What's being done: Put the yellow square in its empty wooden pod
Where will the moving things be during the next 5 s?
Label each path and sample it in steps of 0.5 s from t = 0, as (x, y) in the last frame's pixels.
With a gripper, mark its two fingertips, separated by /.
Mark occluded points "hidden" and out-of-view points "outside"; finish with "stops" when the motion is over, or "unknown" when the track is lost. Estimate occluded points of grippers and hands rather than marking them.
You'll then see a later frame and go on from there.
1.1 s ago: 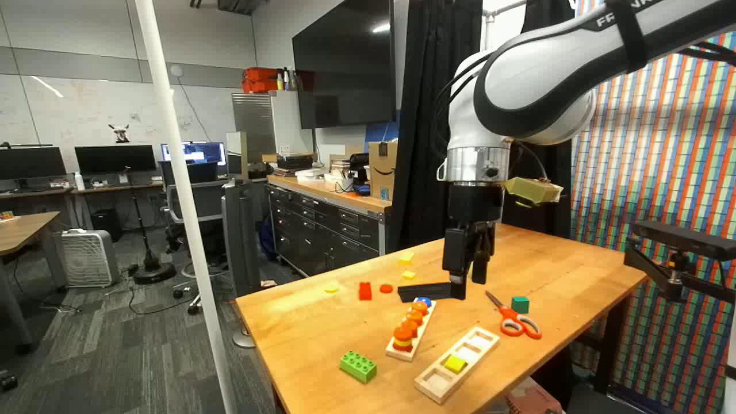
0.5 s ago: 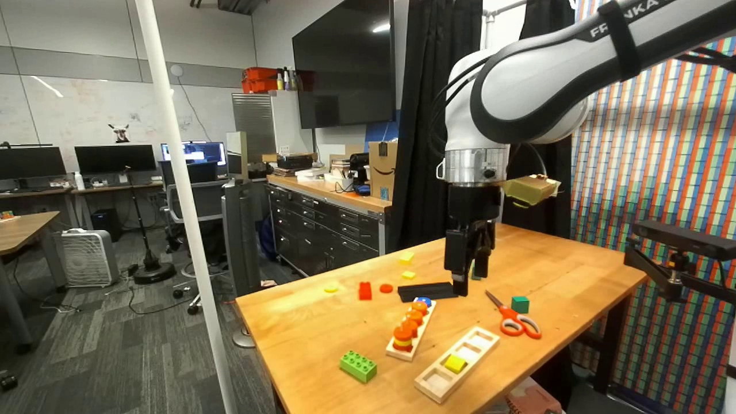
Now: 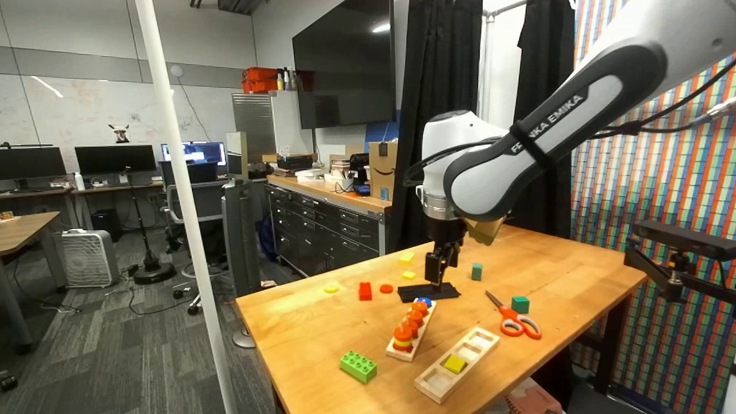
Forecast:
small yellow square tile: (408, 275) (408, 275) (408, 275) (408, 275) (408, 275) (408, 275) (409, 275) (410, 274) (412, 273) (411, 274) (430, 284)
gripper: (453, 267)/(439, 290) (428, 265)/(407, 278) (415, 266)/(391, 273) (417, 268)/(395, 274) (419, 265)/(399, 273) (425, 267)/(410, 275) (420, 271)/(407, 280) (416, 272)/(408, 278) (413, 273)/(409, 276) (413, 274)/(408, 277) (429, 274)/(421, 278)

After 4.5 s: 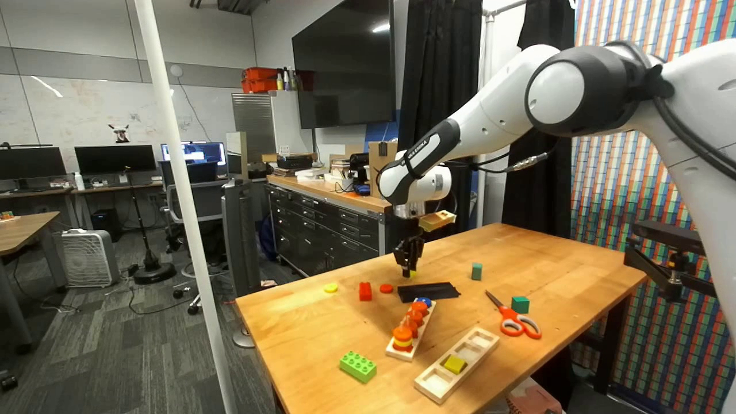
small yellow square tile: (411, 274) (431, 285) (452, 296) (461, 308) (470, 321) (479, 333) (481, 338) stops
gripper: (414, 273)/(408, 277) (430, 275)/(423, 279) (455, 296)/(447, 300) (468, 311)/(460, 316) (480, 322)/(471, 327) (481, 332)/(473, 337) (484, 337)/(475, 342) (487, 337)/(475, 344) (491, 325)/(467, 337) (495, 286)/(466, 298) (539, 253)/(506, 261)

